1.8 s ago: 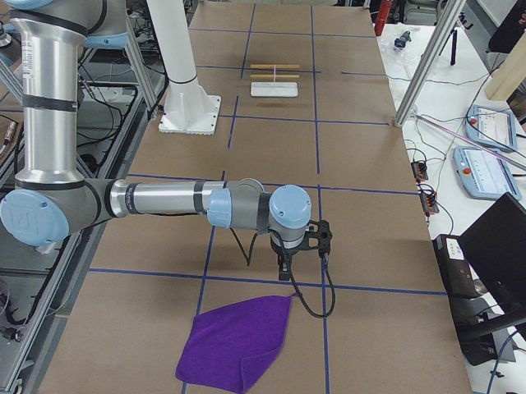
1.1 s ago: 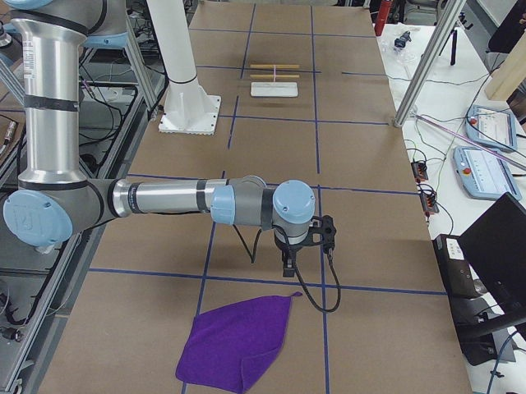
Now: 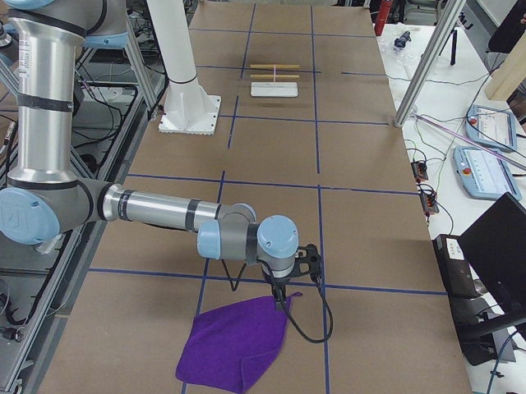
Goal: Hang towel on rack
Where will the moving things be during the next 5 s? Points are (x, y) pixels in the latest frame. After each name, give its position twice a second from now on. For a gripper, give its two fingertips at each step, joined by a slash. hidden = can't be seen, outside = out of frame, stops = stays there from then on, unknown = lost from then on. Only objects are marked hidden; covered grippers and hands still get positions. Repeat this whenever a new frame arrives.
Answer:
robot's right gripper: (277, 267)/(281, 298) (259, 306)/(264, 337) (247, 315)/(253, 345) (238, 320)/(244, 349) (234, 323)/(239, 353) (233, 324)/(238, 353) (232, 323)/(237, 353) (233, 326)/(237, 349) (234, 333)/(236, 344) (235, 335)/(236, 341) (237, 336)/(238, 338)

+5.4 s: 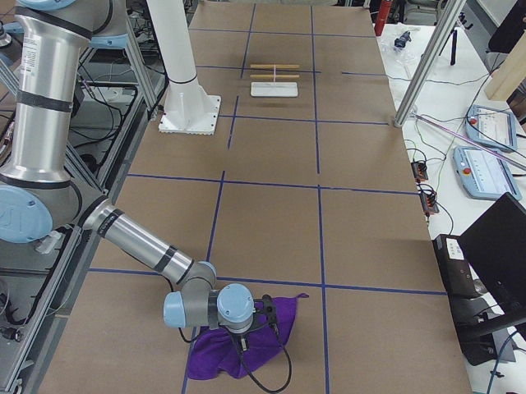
purple towel: (242, 337) (271, 310) (300, 282) (328, 230) (348, 162) (333, 121) (319, 102) (308, 90) (298, 83) stops
robot's left gripper: outside outside outside outside outside (321, 23)/(324, 23) (314, 44)/(323, 41) (306, 65)/(318, 61) (308, 70)/(320, 65) (307, 72)/(319, 68) (304, 75)/(316, 71)
robot's right gripper: (241, 333)/(241, 334) (257, 320)/(257, 322) (296, 280)/(296, 281) (349, 205)/(349, 206) (357, 145)/(358, 146) (342, 104)/(342, 105) (323, 83)/(324, 84) (314, 73)/(314, 74) (302, 65)/(302, 66) (298, 63)/(298, 64) (299, 61)/(299, 62)

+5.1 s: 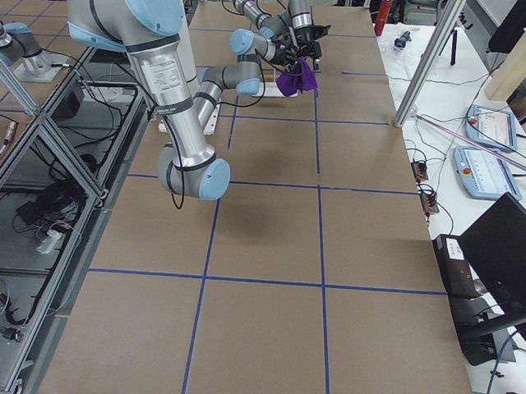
purple towel: (297, 80) (297, 80) (297, 81) (297, 81) (298, 81) (304, 77) (310, 72) (303, 71) (295, 69) (287, 68) (279, 67)
robot's left gripper: (304, 75)/(316, 71) (304, 76)/(315, 73) (308, 77)/(311, 76) (310, 75)/(310, 75) (314, 69)/(314, 69) (315, 59)/(315, 59) (319, 47)/(319, 47) (311, 44)/(311, 44) (294, 46)/(294, 45) (278, 48)/(278, 48) (283, 38)/(284, 38)
robot's right gripper: (299, 61)/(299, 62) (300, 61)/(300, 61) (300, 61)/(300, 61) (300, 60)/(300, 61) (295, 54)/(298, 66) (282, 67)/(287, 87) (289, 101)/(292, 121) (291, 133)/(295, 151) (291, 156)/(298, 175) (292, 172)/(301, 193) (292, 172)/(301, 193)

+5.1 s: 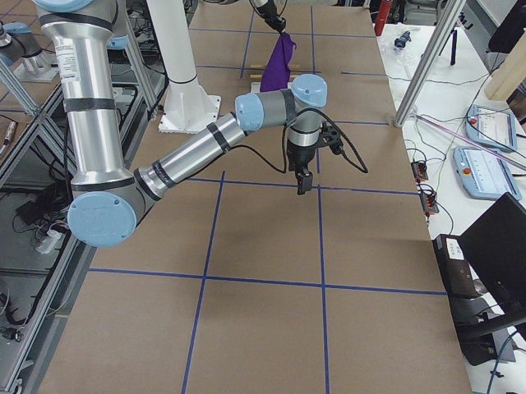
purple towel: (278, 67) (278, 75) (278, 80) stops
robot's left gripper: (285, 37)/(285, 37) (288, 37)/(288, 37) (286, 38)/(290, 41) (286, 28)/(293, 38) (302, 18)/(304, 30) (314, 7)/(313, 20) outside/(307, 5) outside/(298, 3) outside stops
robot's right gripper: (292, 171)/(301, 193) (293, 172)/(301, 194) (294, 172)/(301, 195) (290, 195)/(294, 220) (295, 208)/(299, 234) (295, 213)/(298, 240) (295, 217)/(296, 245) (293, 220)/(293, 248) (291, 228)/(291, 256) (288, 237)/(287, 267) (281, 246)/(278, 276)

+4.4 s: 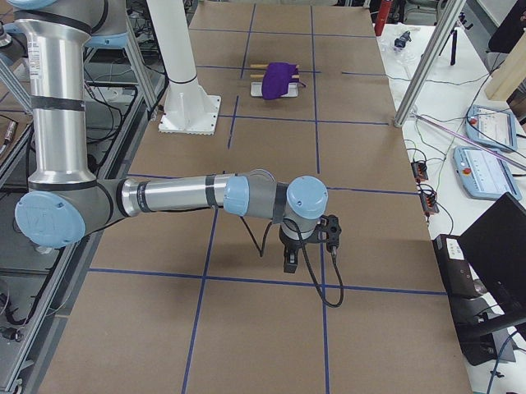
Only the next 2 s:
robot's right gripper: (289, 236)/(288, 266) (283, 244)/(280, 273) (278, 249)/(277, 279) stops

